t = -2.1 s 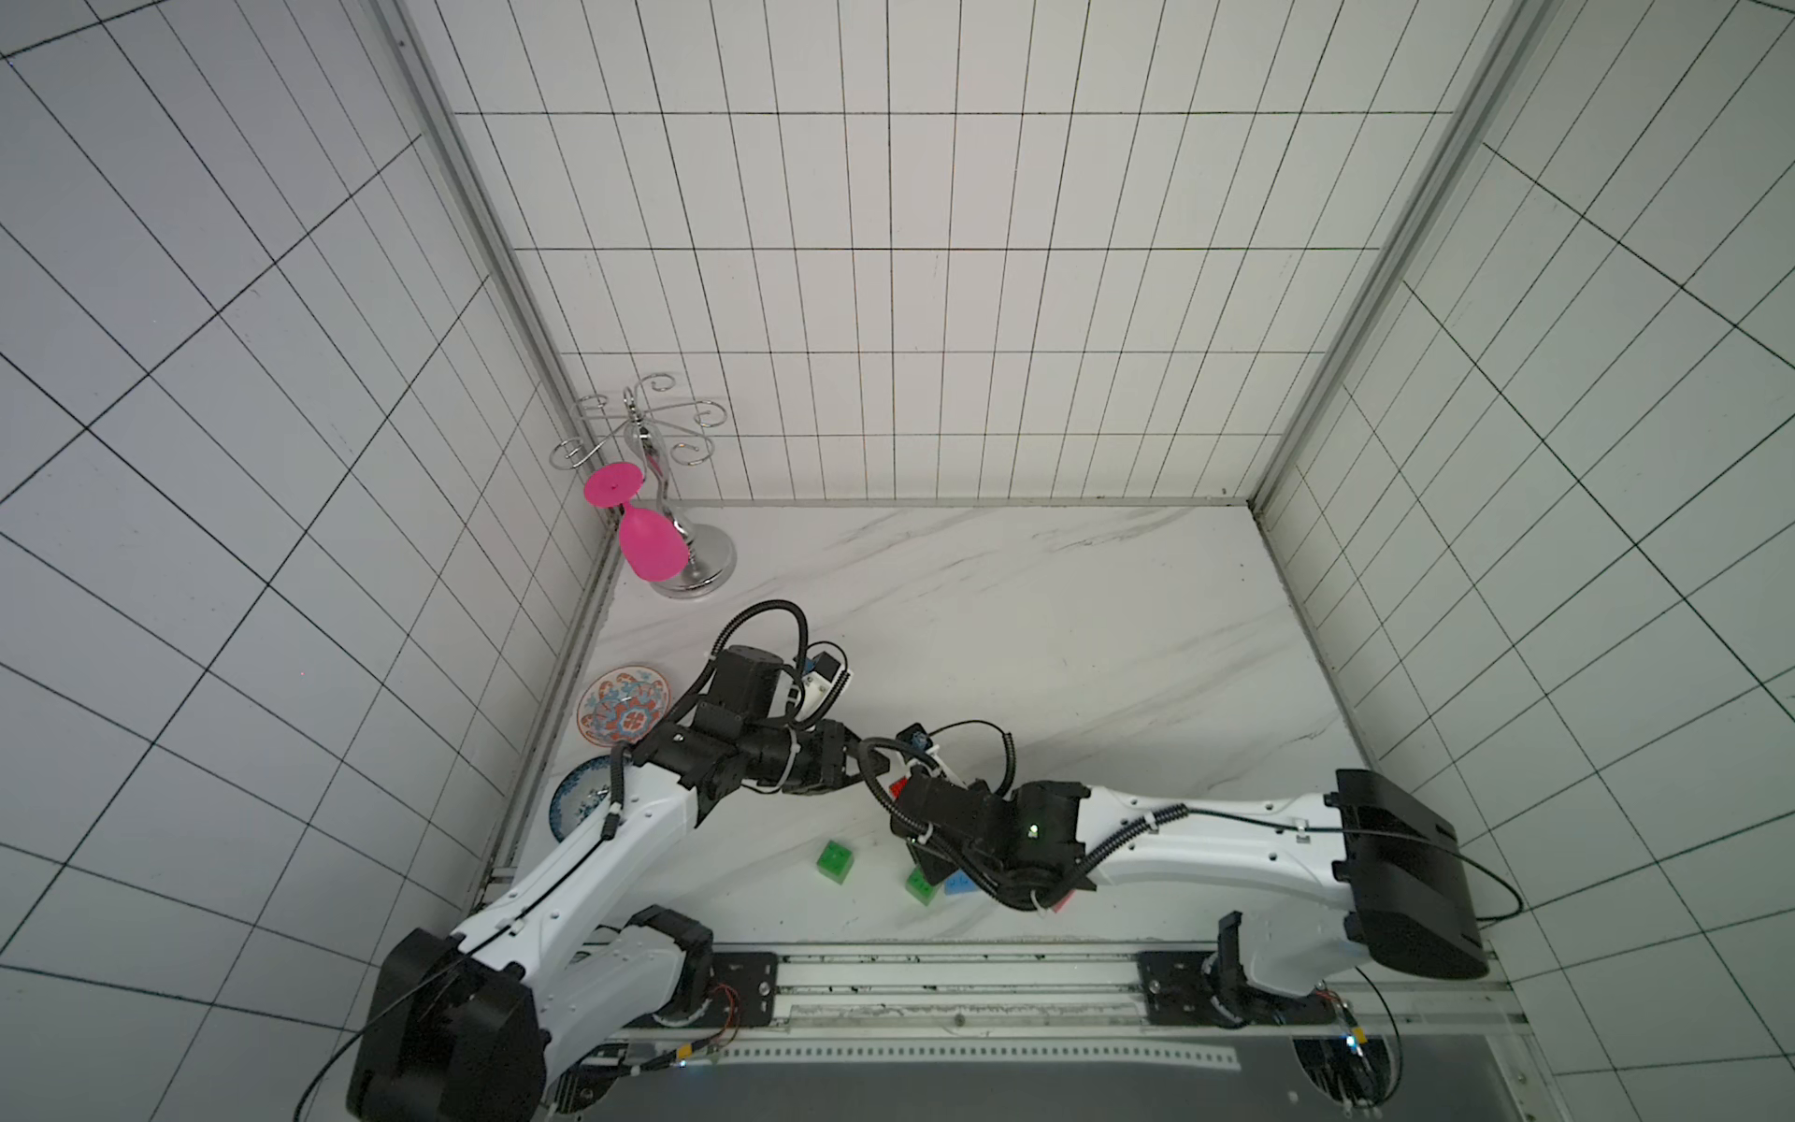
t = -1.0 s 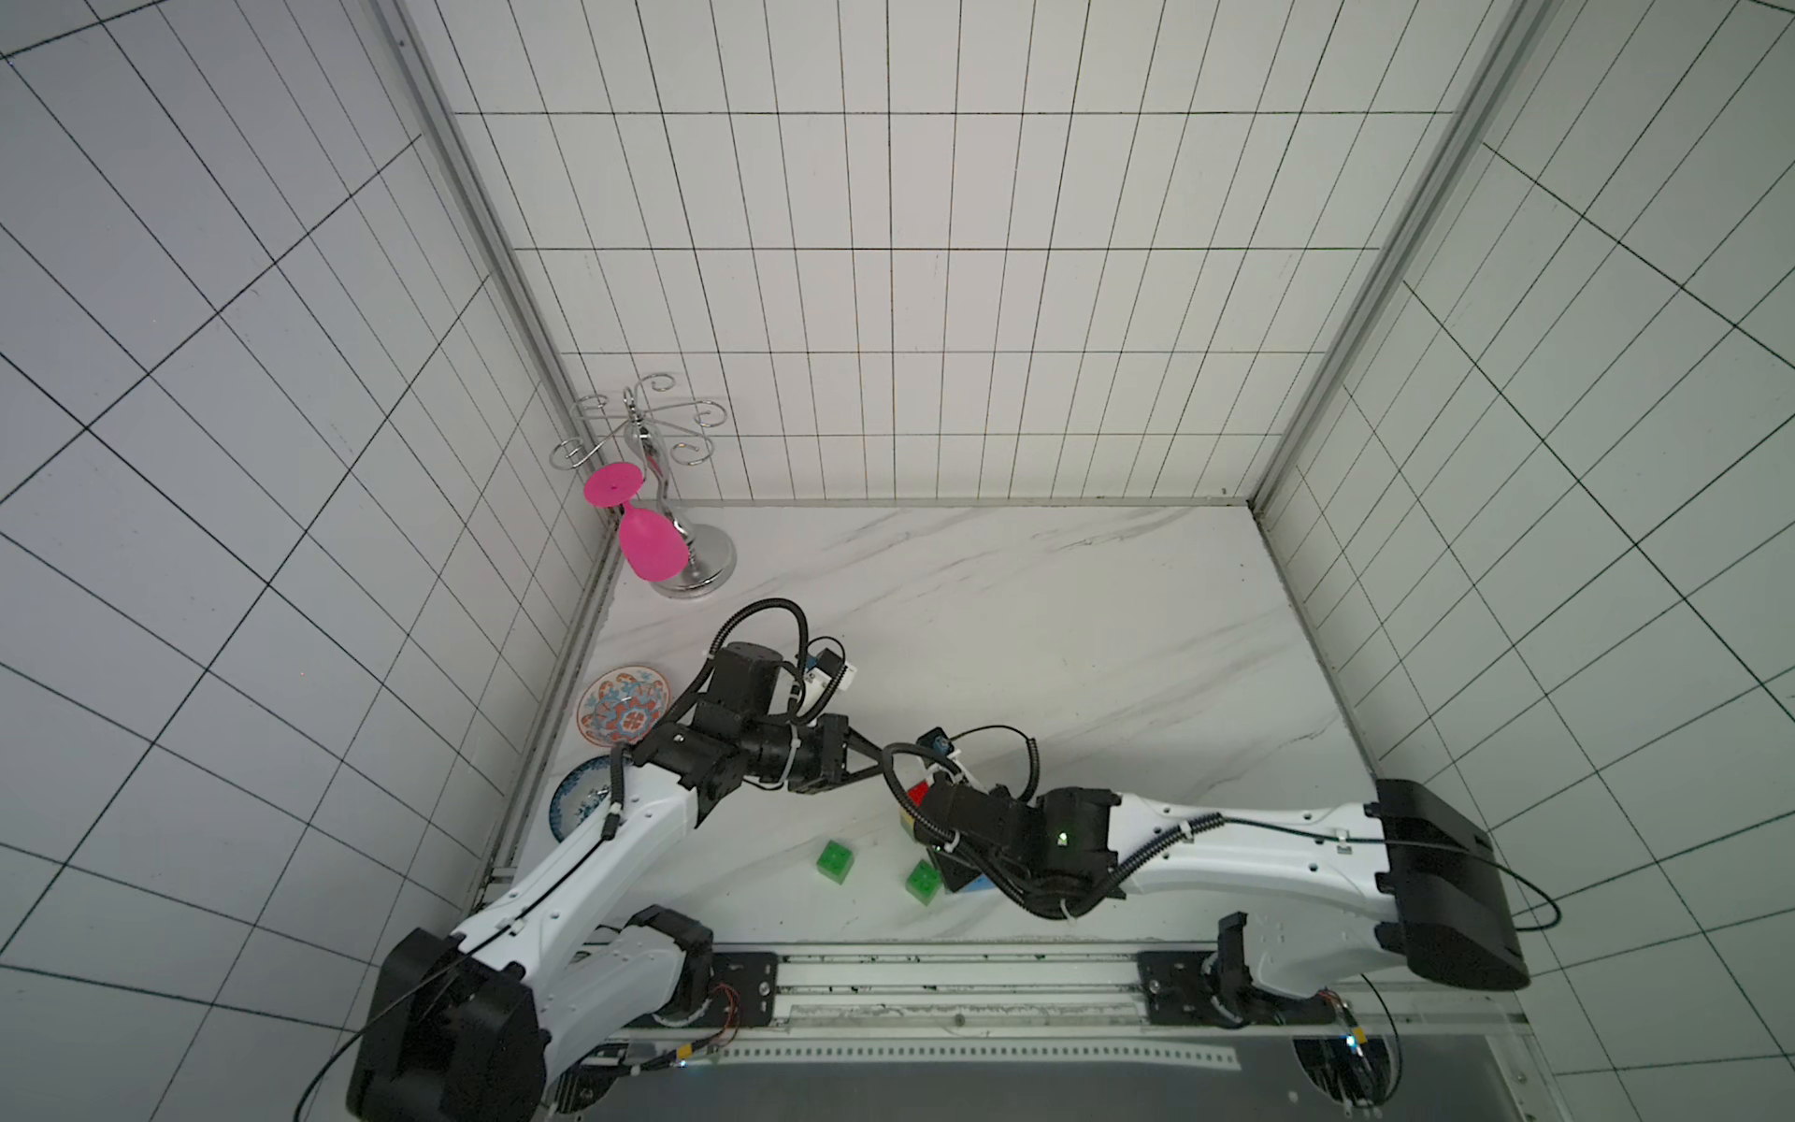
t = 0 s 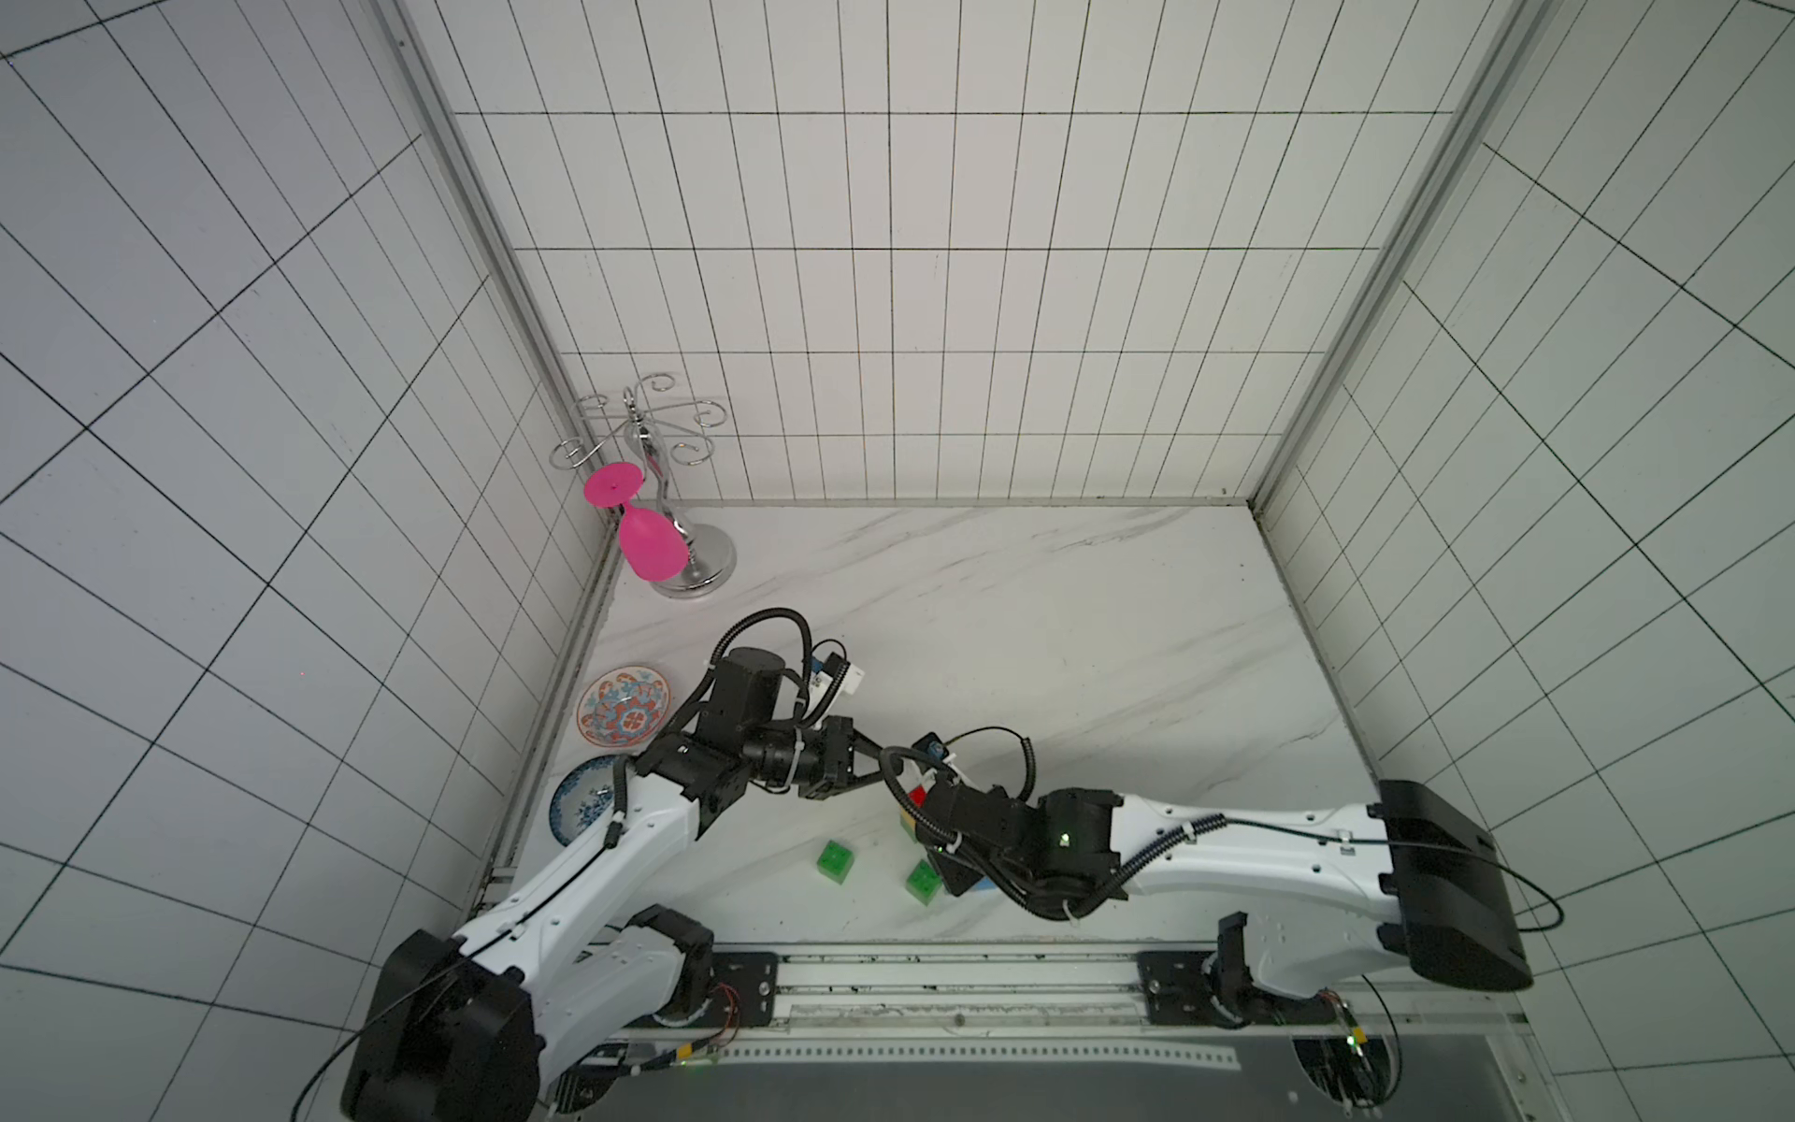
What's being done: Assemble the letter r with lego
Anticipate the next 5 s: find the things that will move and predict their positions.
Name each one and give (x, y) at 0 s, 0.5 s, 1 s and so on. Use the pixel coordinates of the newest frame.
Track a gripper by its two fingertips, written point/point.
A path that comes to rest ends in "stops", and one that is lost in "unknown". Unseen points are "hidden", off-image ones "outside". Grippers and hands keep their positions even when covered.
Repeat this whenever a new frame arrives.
red lego brick: (923, 799) (917, 799) (917, 799) (916, 799) (914, 799) hidden hidden hidden (944, 799) (987, 789) (998, 793)
left gripper: (900, 769)/(900, 760) (897, 780)/(897, 771) (903, 785)/(903, 777) (909, 789)/(909, 780) (917, 791)/(917, 783) (920, 793)/(920, 785) (923, 794)/(923, 785) (926, 787)/(926, 778) (921, 765)/(921, 756) (891, 797)/(894, 789) (903, 811)/(907, 802)
right gripper: (917, 816)/(937, 797) (912, 816)/(931, 797) (912, 816)/(931, 797) (911, 816)/(931, 797) (909, 816)/(928, 797) (909, 816)/(928, 797) (910, 815)/(930, 795) (917, 815)/(936, 795) (946, 819)/(966, 800) (986, 809)/(1007, 792) (996, 816)/(1017, 796)

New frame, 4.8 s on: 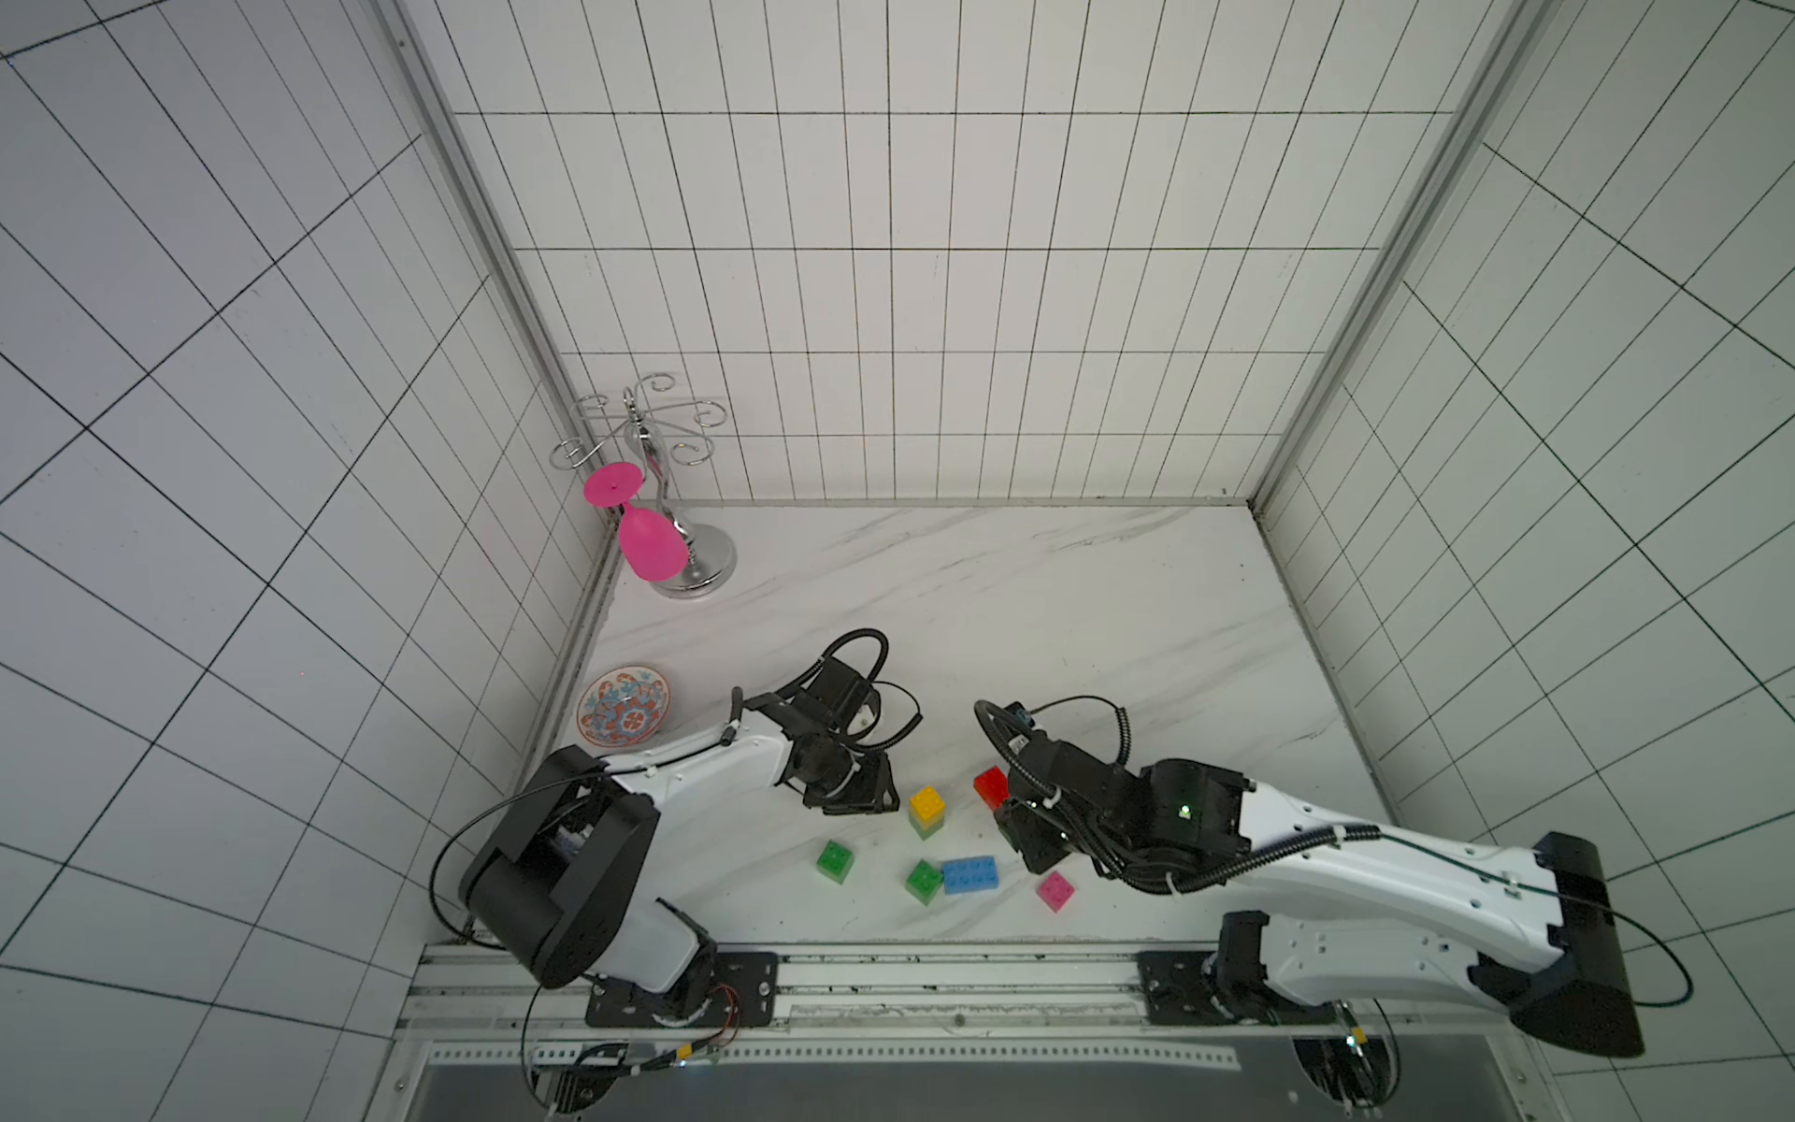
red lego brick: (996, 791) (1001, 797) (1006, 809) (1011, 813) (1008, 816) (978, 823) (957, 822) (947, 812) stops
right gripper: (993, 813)/(1015, 794) (1001, 819)/(1021, 799) (1006, 831)/(1028, 812) (1011, 838)/(1034, 818) (1015, 839)/(1033, 819) (993, 839)/(999, 819) (974, 839)/(977, 817) (962, 829)/(967, 807) stops

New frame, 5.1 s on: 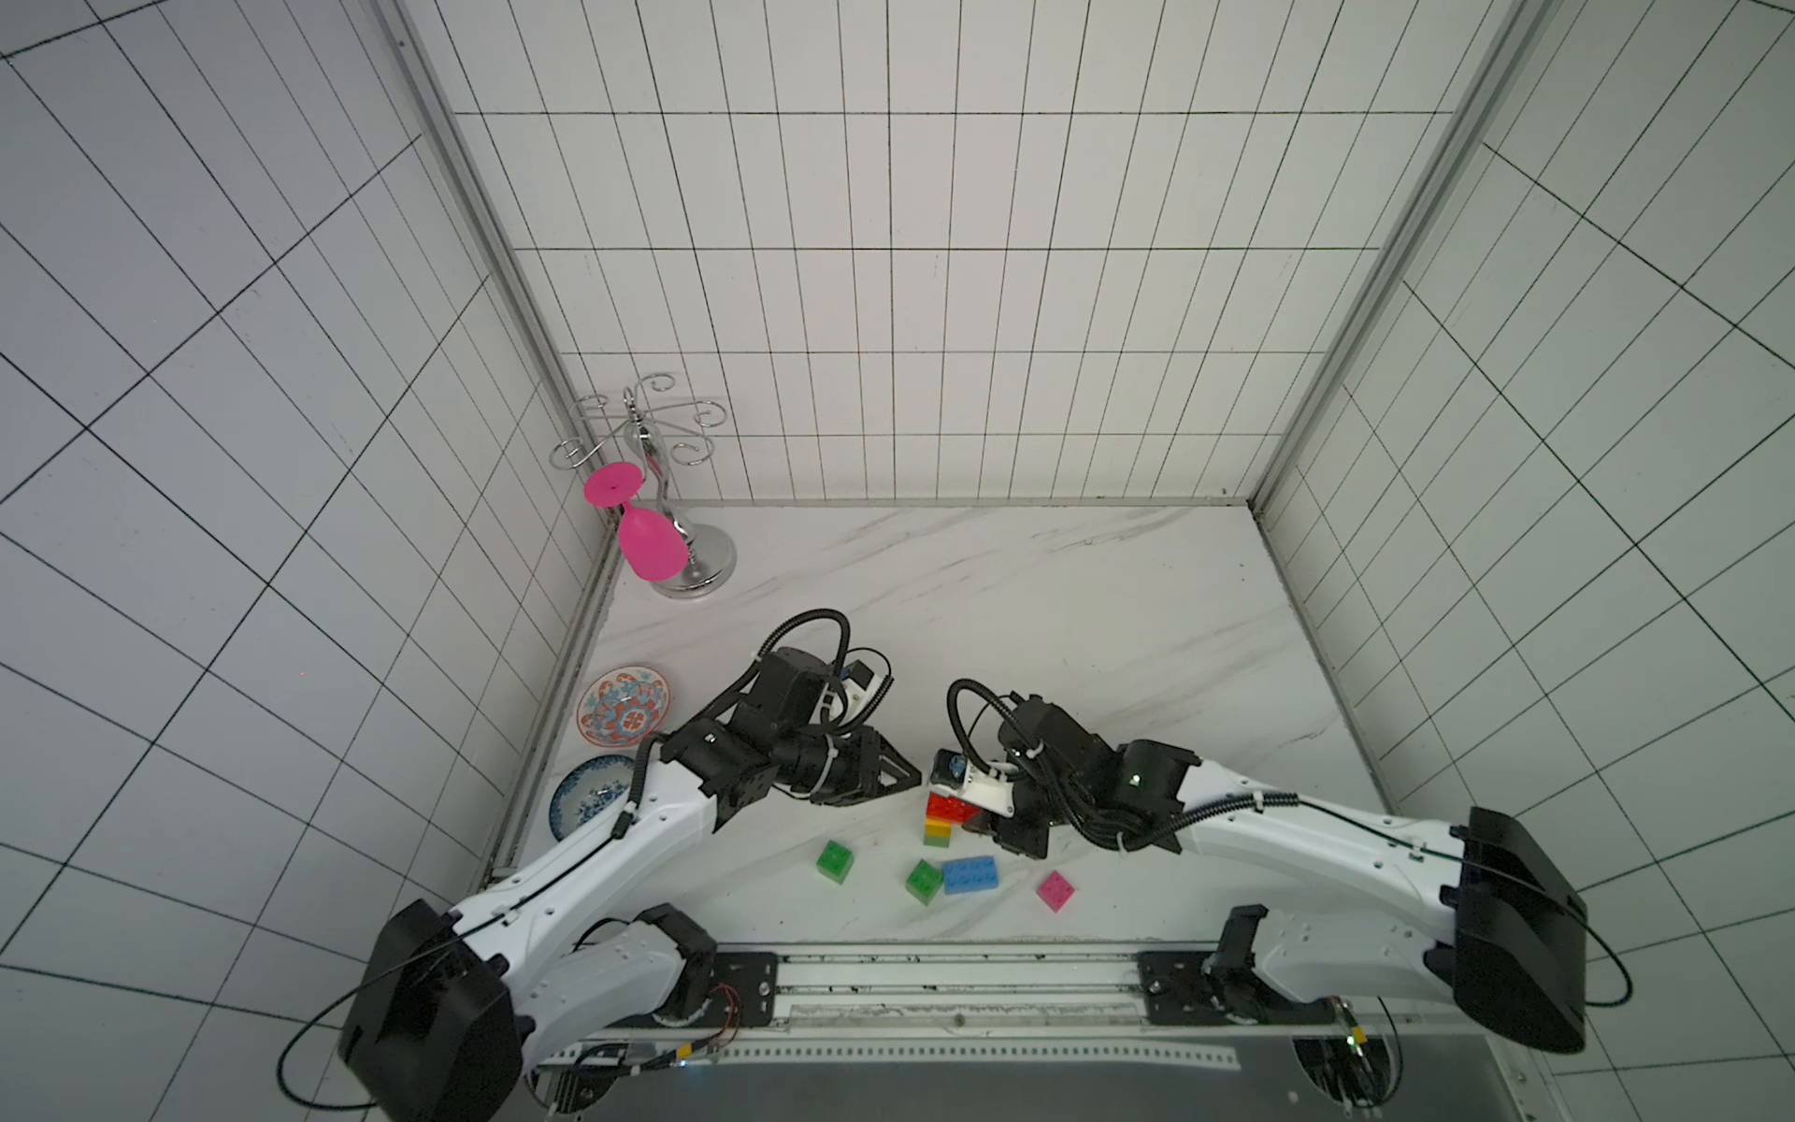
red lego brick: (951, 808) (951, 811) (951, 811) (955, 811) (958, 809) (956, 810) (955, 812) (959, 813) (959, 811) (992, 822) (1033, 836)
yellow and green lego stack: (937, 822) (937, 822) (937, 822) (939, 822) (940, 822) (940, 822) (941, 823) (945, 824) (945, 825) (967, 827) (993, 829)
left gripper: (920, 783)/(923, 774) (928, 788)/(928, 780) (934, 791)/(934, 783) (941, 803)/(943, 794) (946, 807)/(949, 798) (948, 803)/(951, 794) (952, 798)/(955, 790) (958, 797)/(961, 789) (959, 797)/(960, 788) (962, 783)/(962, 775) (966, 767)/(966, 758)
right gripper: (962, 827)/(970, 805) (962, 830)/(970, 805) (962, 830)/(970, 805) (964, 828)/(973, 805) (967, 827)/(975, 805) (966, 827)/(974, 805) (968, 829)/(976, 806) (972, 832)/(981, 808) (975, 833)/(988, 808) (981, 825)/(1005, 819) (988, 815)/(1024, 833)

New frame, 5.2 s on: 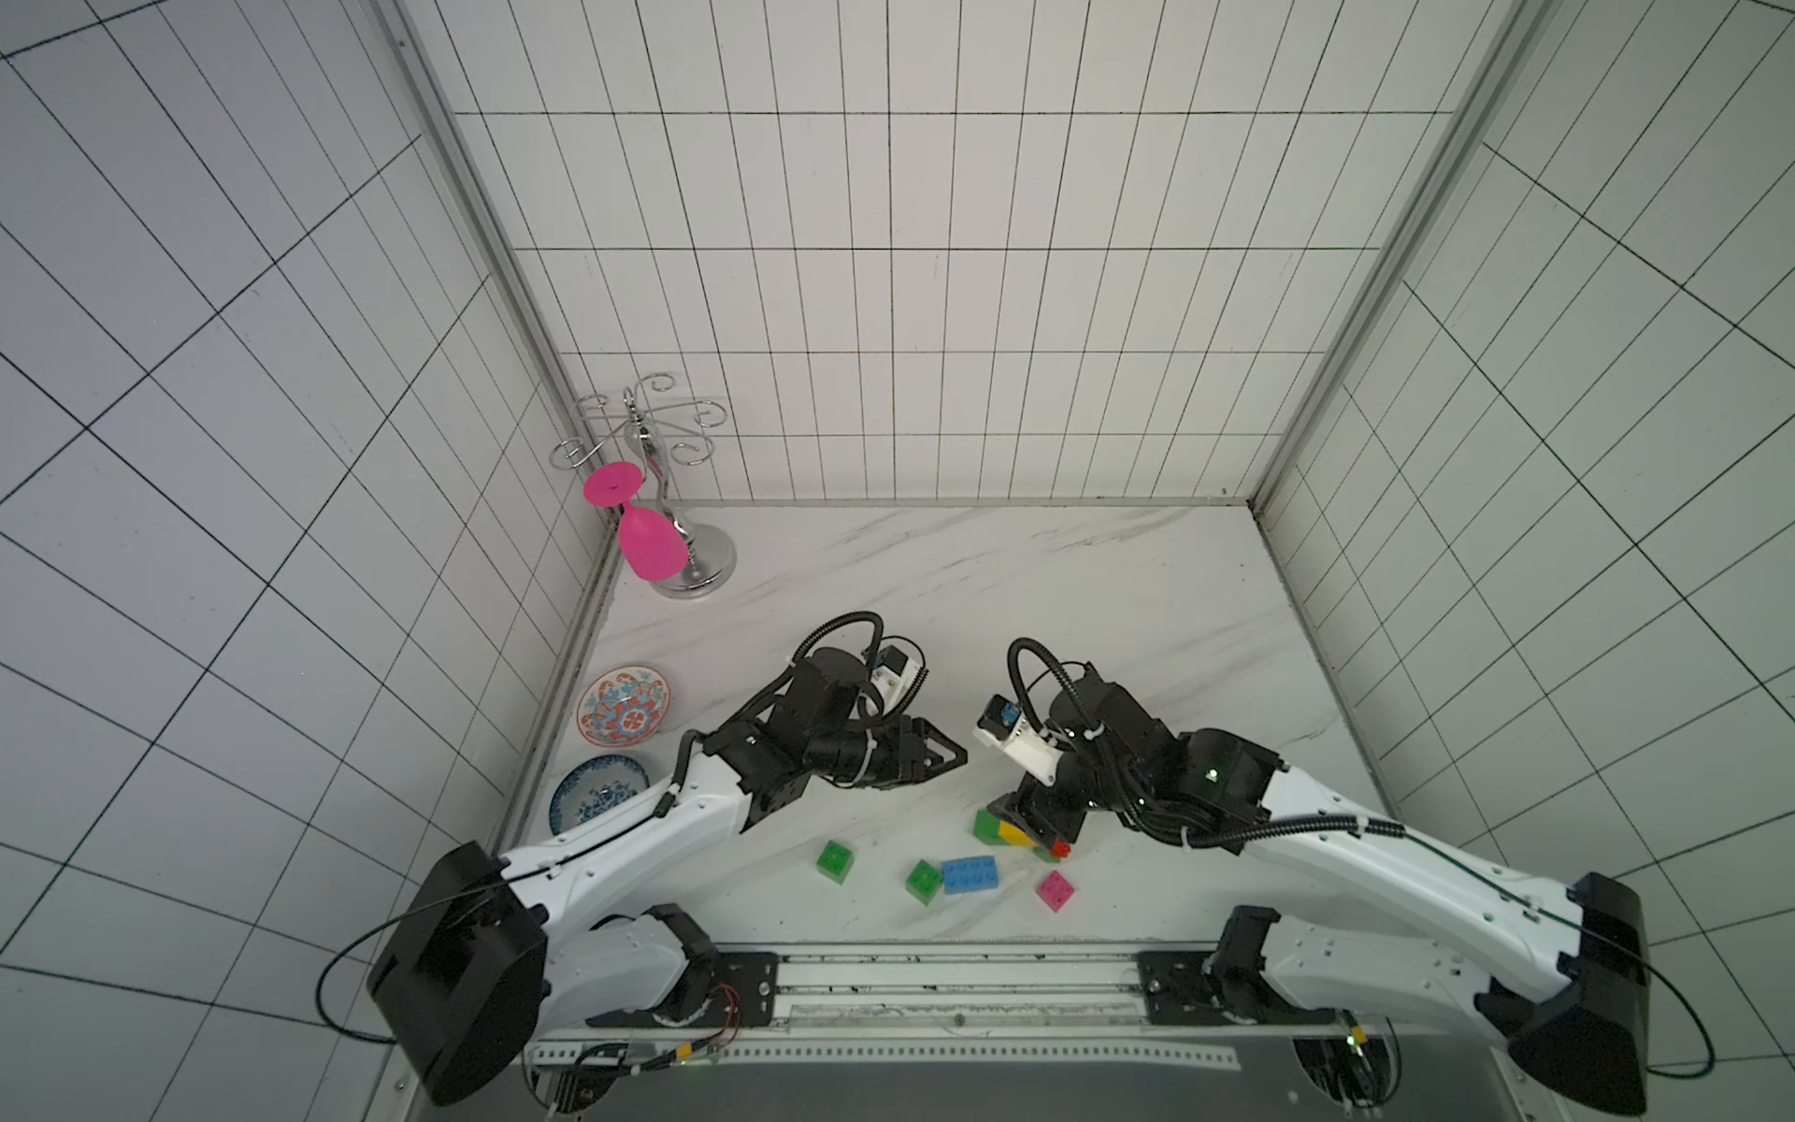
left gripper: (968, 760)/(968, 752) (903, 761)/(903, 753) (878, 776)/(878, 767) stops

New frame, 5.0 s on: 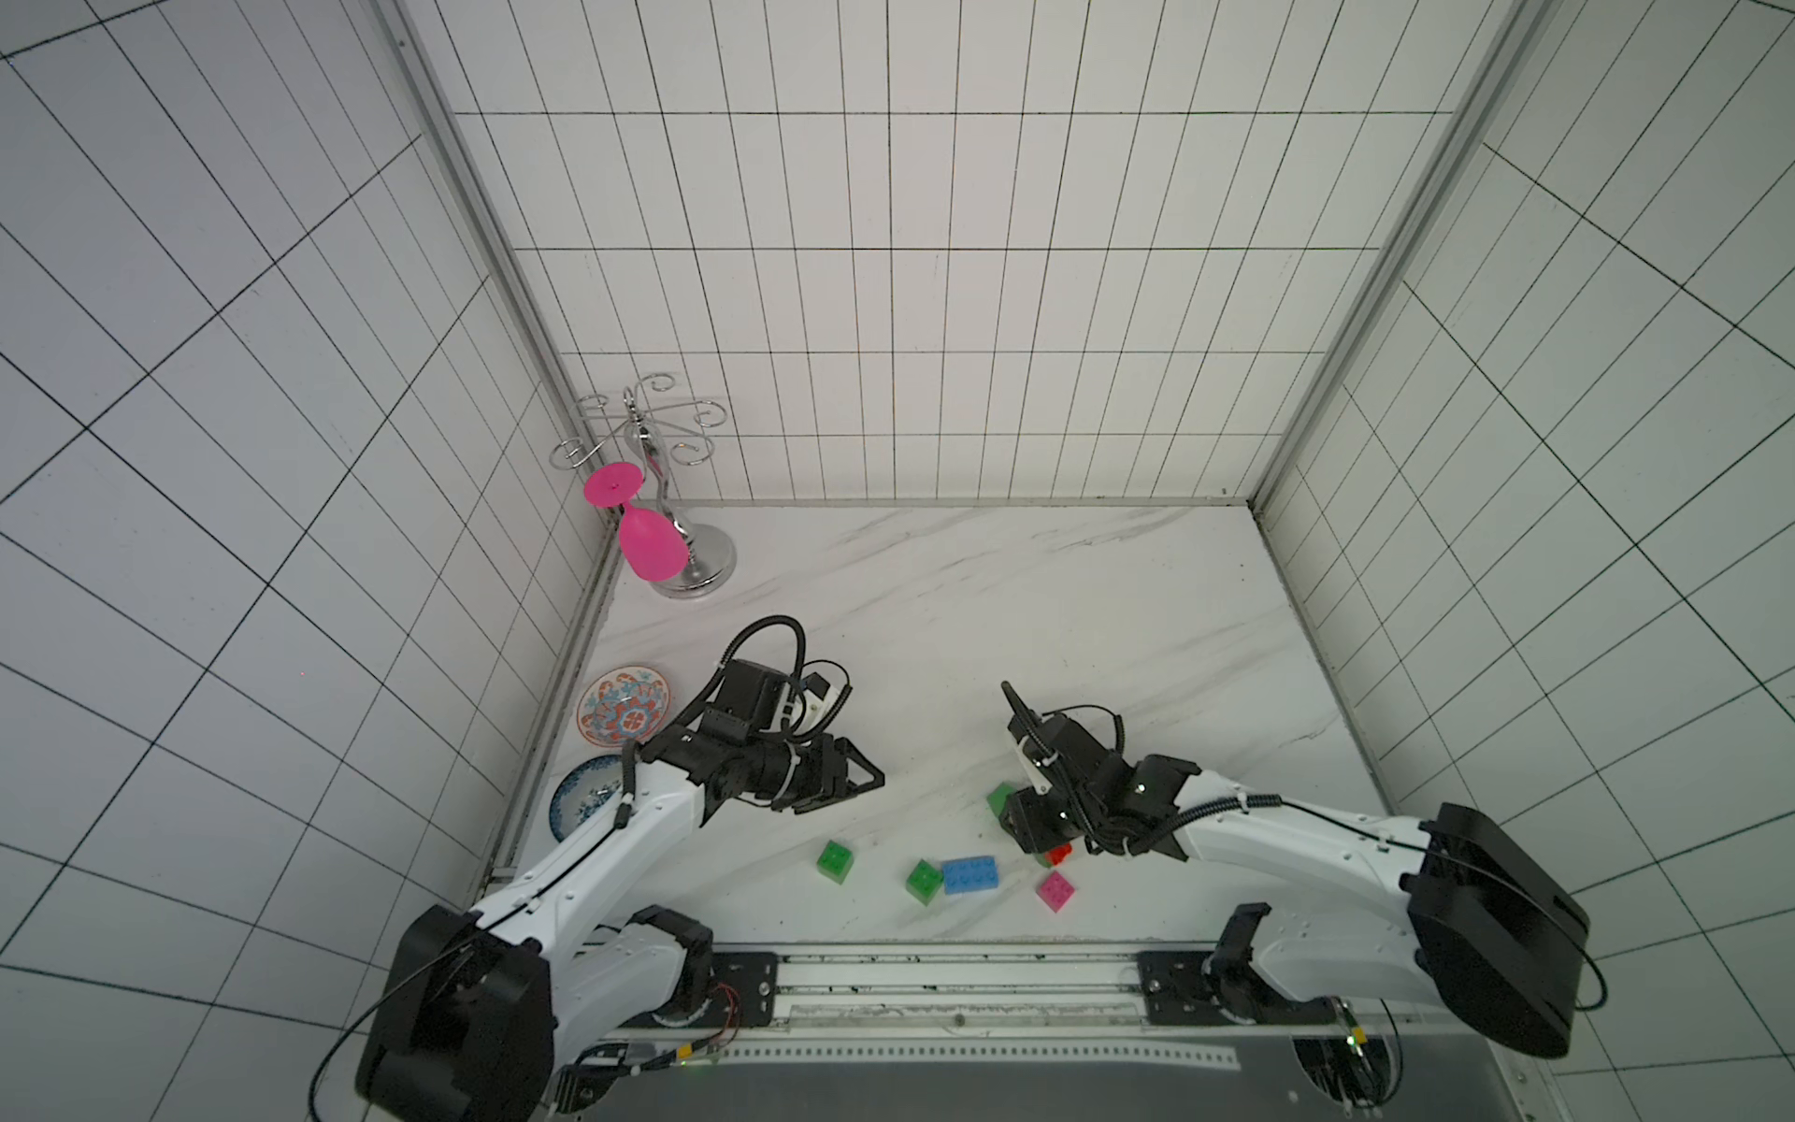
red lego brick: (1049, 844) (1038, 831) (1026, 779) (1015, 735) stops
yellow and green lego stack: (1013, 811) (1009, 793) (994, 752) (979, 718) stops
small green lego brick: hidden (1021, 840) (1007, 794) (999, 755) (999, 755) (999, 755) hidden (999, 755) stops
left gripper: (886, 785)/(886, 777) (886, 785)/(886, 777) (884, 769)/(884, 761) (873, 740)/(873, 731) (854, 723)/(854, 714) (842, 749)/(841, 740) (827, 783)/(825, 771) (819, 785)/(816, 774) (821, 794)/(818, 783) (825, 816)/(823, 804) (825, 833)/(825, 822)
right gripper: (1001, 822)/(1029, 850) (996, 802)/(1023, 800) (1001, 730)/(1023, 727) (1048, 654)/(1064, 681) (1093, 691)/(1109, 730) (994, 812)/(1026, 853) (889, 867)/(926, 912) (881, 875)/(920, 920) (882, 877)/(923, 919) (886, 879)/(926, 919) (899, 873)/(935, 913)

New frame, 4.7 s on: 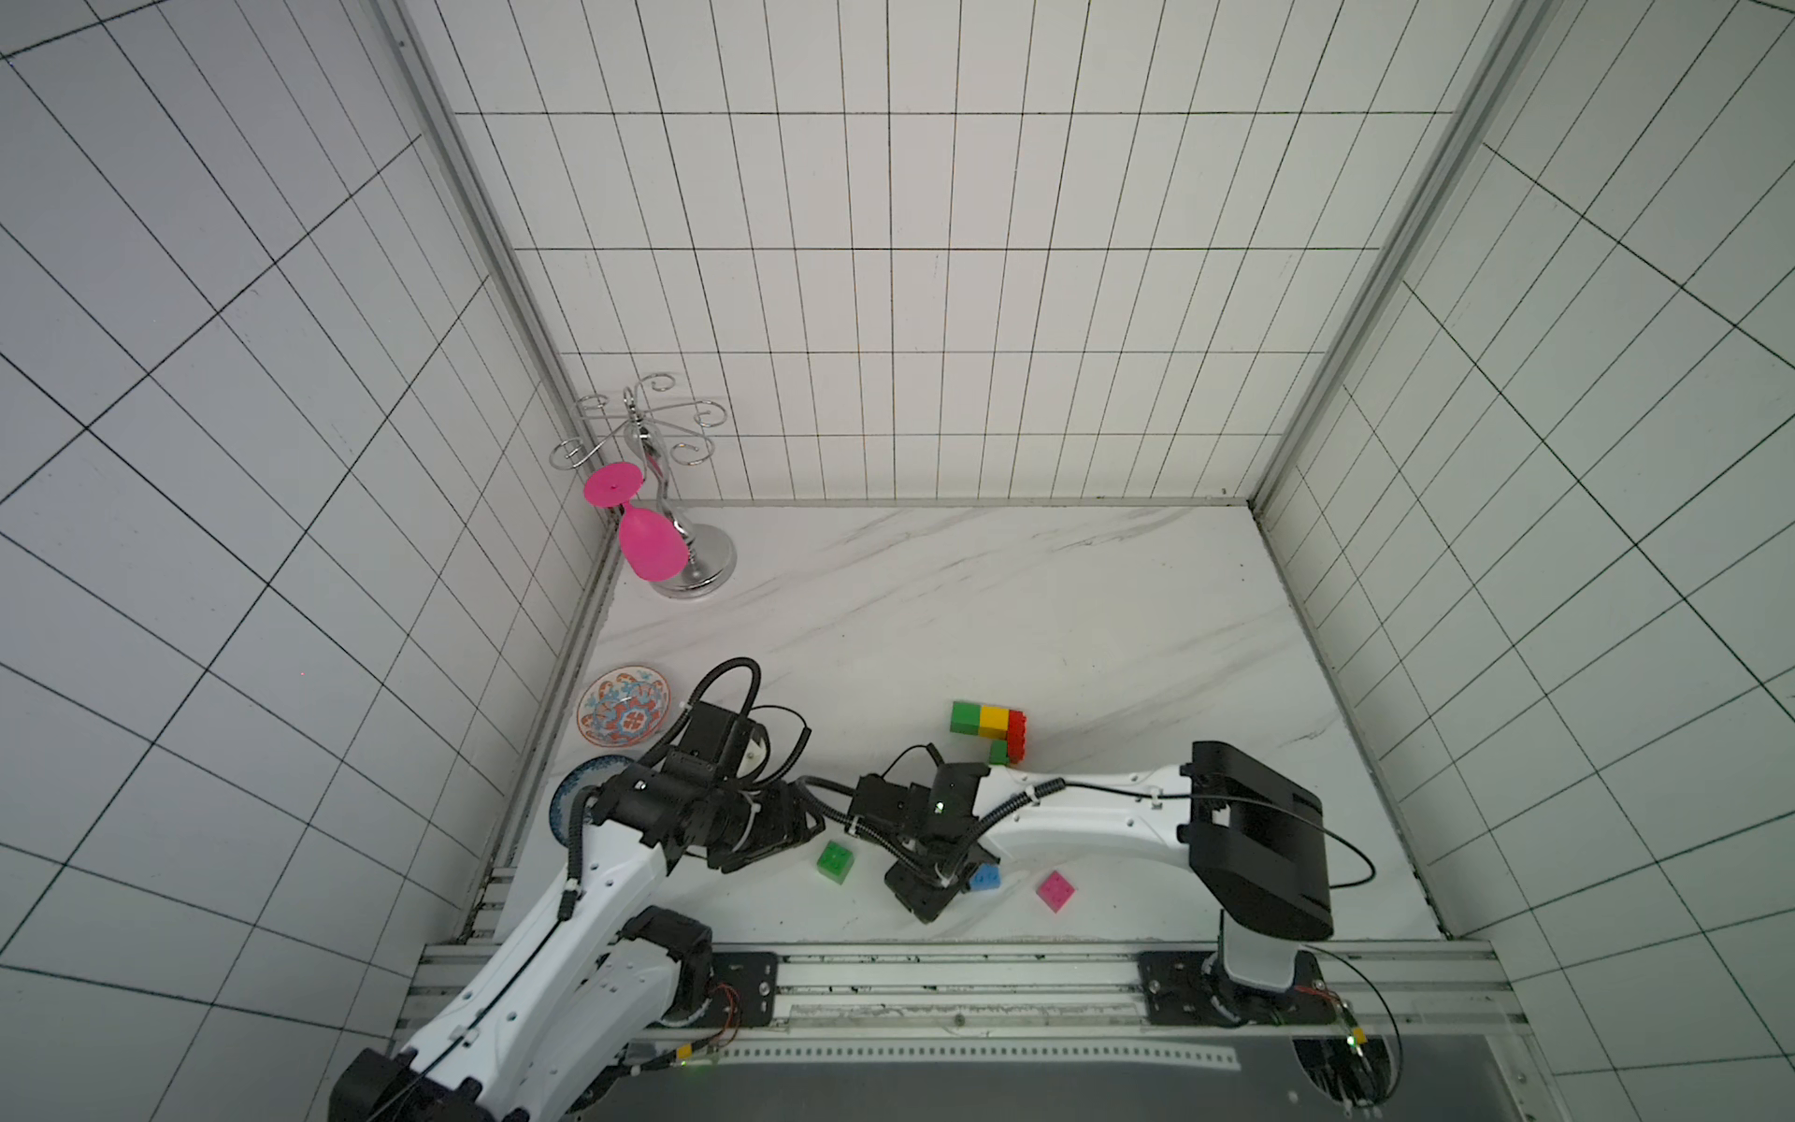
green lego brick: (836, 861) (843, 859) (876, 849) (896, 843) (897, 841) hidden hidden (895, 844) stops
left gripper: (825, 827)/(825, 816) (833, 837)/(833, 826) (873, 844)/(873, 830) (887, 801)/(887, 789) (836, 752)/(836, 739) (788, 758)/(785, 742) (785, 763)/(774, 735) stops
right gripper: (886, 881)/(926, 920) (917, 863)/(949, 896) (972, 833)/(998, 833) (997, 807)/(1020, 789) (951, 811)/(969, 816) (867, 843)/(889, 865) (860, 848)/(902, 853) stops

